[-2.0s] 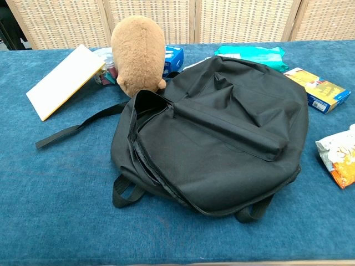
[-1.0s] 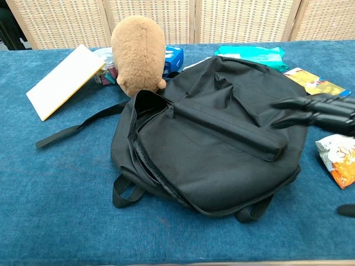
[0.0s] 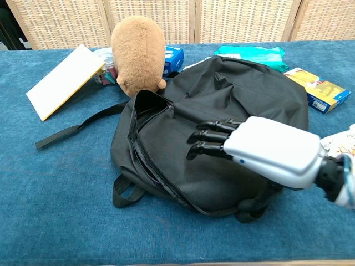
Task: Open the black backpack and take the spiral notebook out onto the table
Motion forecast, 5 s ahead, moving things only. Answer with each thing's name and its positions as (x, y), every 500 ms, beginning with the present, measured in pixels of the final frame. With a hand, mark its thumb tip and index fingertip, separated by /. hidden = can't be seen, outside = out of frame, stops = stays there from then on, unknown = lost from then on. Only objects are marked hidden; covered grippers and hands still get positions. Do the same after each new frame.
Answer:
black backpack: (210, 136) (208, 133) (206, 131) (206, 131) (206, 131) (205, 130) (205, 129) (206, 128) (206, 126) stops
left robot hand: outside outside outside outside outside (13, 128)/(39, 69) (74, 154)/(109, 102) (125, 169)/(163, 127) (161, 177)/(191, 141) (176, 183)/(205, 155) (188, 187)/(221, 157)
right robot hand: (238, 206)/(188, 158) (219, 191)/(202, 166) (210, 174)/(201, 158) (208, 142)/(201, 136) (205, 108)/(201, 100) (215, 89)/(212, 81) (218, 89)/(215, 81) (220, 84)/(218, 77) (226, 81)/(224, 76) (232, 77)/(230, 72) (234, 75)/(232, 71)

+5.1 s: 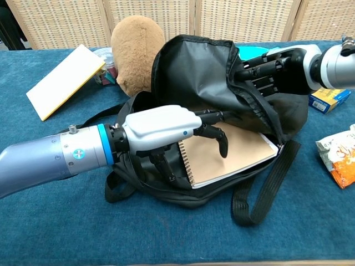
spiral notebook: (219, 142) (219, 142) (224, 137) (225, 132) (224, 126) (215, 120) (211, 105) (199, 76) (144, 44) (52, 68) (40, 98)
left robot hand: (190, 187)/(224, 157) (192, 188)/(224, 160) (201, 175)/(229, 158) (207, 166)/(232, 153) (210, 144)/(225, 136) (195, 124)/(209, 119) (186, 86)/(200, 79) (166, 17)/(183, 8) outside outside outside
right robot hand: (235, 75)/(232, 71) (239, 70)/(236, 66) (240, 68)/(238, 64) (243, 65)/(241, 62) (249, 65)/(247, 62) (254, 67)/(251, 63) (251, 74)/(248, 70) (247, 78)/(245, 73) (243, 83)/(242, 77) (244, 97)/(242, 90) (247, 106)/(244, 97)

